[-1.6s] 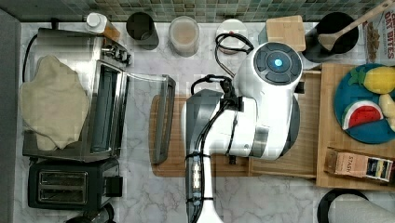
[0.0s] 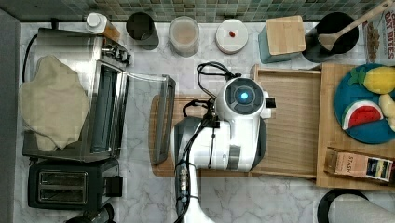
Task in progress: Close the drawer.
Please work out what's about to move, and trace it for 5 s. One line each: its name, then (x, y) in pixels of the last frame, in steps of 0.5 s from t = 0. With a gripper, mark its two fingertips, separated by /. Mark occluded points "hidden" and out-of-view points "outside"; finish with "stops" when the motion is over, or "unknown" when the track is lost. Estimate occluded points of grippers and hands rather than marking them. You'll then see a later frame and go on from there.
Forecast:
wooden drawer: (287, 122) (287, 122) (287, 122) (287, 122) (287, 122) (293, 122) (308, 123) (331, 124) (346, 124) stops
gripper: (228, 119)/(224, 116) (222, 115)/(217, 113) (222, 107)/(217, 106) (221, 117)/(216, 116) (225, 122)/(220, 121) (235, 120)/(231, 120) (251, 121)/(246, 122) (279, 124)/(275, 124) (298, 125)/(293, 125) stops

